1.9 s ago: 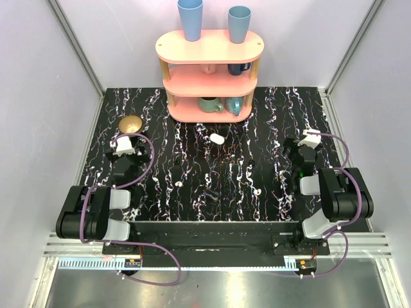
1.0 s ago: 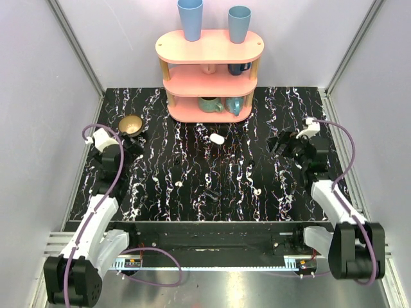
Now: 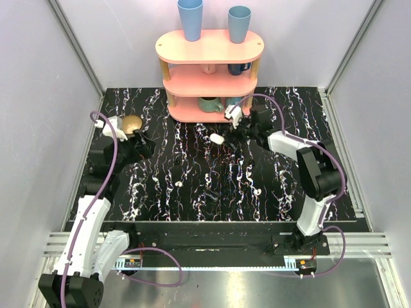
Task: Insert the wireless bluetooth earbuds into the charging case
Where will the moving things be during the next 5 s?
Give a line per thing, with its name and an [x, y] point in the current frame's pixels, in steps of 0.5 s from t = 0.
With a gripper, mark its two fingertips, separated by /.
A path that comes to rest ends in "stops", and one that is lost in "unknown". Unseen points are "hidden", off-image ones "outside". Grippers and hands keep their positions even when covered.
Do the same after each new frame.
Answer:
white earbud charging case: [217, 139] [217, 139] [217, 139] [217, 139] [217, 139] [217, 138] [216, 144] [215, 156] [213, 160] [212, 164] [211, 166]
left gripper: [139, 132]/[155, 148] [141, 133]/[156, 148] [141, 133]/[156, 148] [141, 133]/[156, 148] [142, 133]/[156, 148] [142, 135]/[156, 149] [149, 138]/[167, 150] [174, 156]/[189, 163] [186, 160]/[197, 166] [198, 163]/[206, 169] [207, 165]/[211, 171]
right gripper: [231, 148]/[225, 135] [221, 149]/[215, 134] [219, 146]/[216, 133] [218, 145]/[215, 133] [218, 144]/[216, 134] [218, 143]/[218, 134] [217, 150]/[218, 141] [216, 162]/[218, 153] [214, 165]/[217, 157] [213, 169]/[215, 161] [212, 172]/[214, 164]

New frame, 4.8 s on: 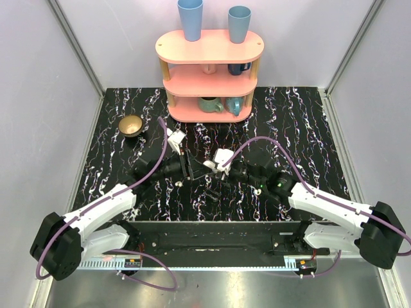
white earbud charging case: [211, 166] [211, 167] [211, 167] [202, 162] [193, 161] [190, 161] stops
left gripper: [207, 165]/[211, 171] [207, 165]/[211, 171] [207, 165]/[210, 171] [199, 162]/[203, 167] [190, 162]/[195, 167] [188, 162]/[192, 167] [187, 161]/[191, 166] [187, 161]/[191, 166] [187, 160]/[191, 165] [187, 159]/[191, 164] [189, 160]/[195, 166]
right gripper: [211, 171]/[214, 164] [212, 172]/[214, 164] [213, 174]/[215, 164] [207, 172]/[215, 159] [202, 161]/[204, 155] [197, 159]/[196, 153] [193, 160]/[191, 152] stops

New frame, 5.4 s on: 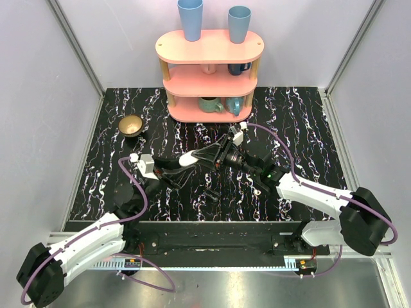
right gripper: [193, 159]/[191, 153] [193, 159]/[191, 153] [194, 159]/[191, 153] [194, 160]/[191, 153] [194, 161]/[191, 154] [194, 161]/[191, 155] [195, 160]/[192, 152] [195, 159]/[192, 151] [195, 159]/[192, 152] [198, 164]/[197, 159] [200, 168]/[200, 166]

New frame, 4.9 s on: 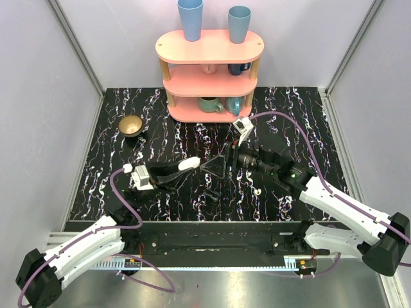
white earbud charging case: [189, 164] [190, 165] [190, 165] [190, 166] [192, 171] [189, 172] [189, 165] [188, 164] stops
left gripper: [188, 162]/[193, 169] [189, 163]/[194, 170] [189, 164]/[194, 170] [189, 165]/[194, 171] [191, 169]/[196, 177] [189, 169]/[193, 177] [187, 163]/[193, 170] stops
right gripper: [200, 168]/[200, 166] [198, 169]/[198, 166] [196, 168]/[197, 165] [195, 168]/[196, 165] [194, 164]/[194, 161] [192, 161]/[192, 158] stops

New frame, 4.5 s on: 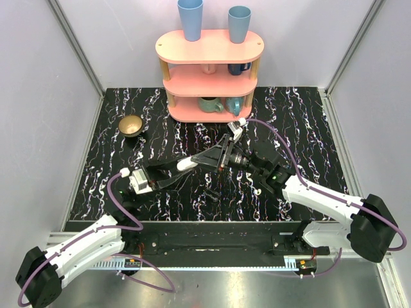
right gripper: [191, 162]/[191, 157] [192, 161]/[191, 156] [192, 160]/[191, 156] [192, 160]/[191, 155] [192, 160]/[191, 155] [192, 160]/[191, 156] [193, 160]/[193, 157] [199, 162]/[199, 159] [203, 164]/[203, 161] stops

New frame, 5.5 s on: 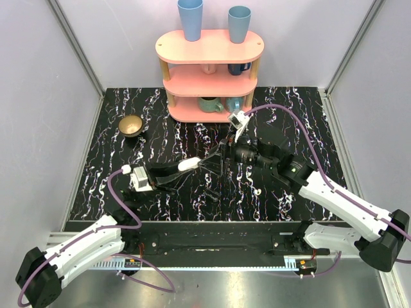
white earbud charging case: [189, 164] [189, 162] [188, 163] [186, 165] [183, 167] [178, 165] stops
left gripper: [187, 163]/[193, 169] [187, 161]/[193, 168] [186, 163]/[192, 170] [185, 166]/[191, 172] [184, 169]/[189, 174] [179, 168]/[184, 173] stops
right gripper: [198, 166]/[198, 162] [195, 164]/[196, 161] [193, 162]/[194, 159] [191, 160]/[192, 157] [190, 157]/[190, 154] [215, 153]/[215, 148] [251, 182]/[248, 173] [259, 193]/[255, 186] stops

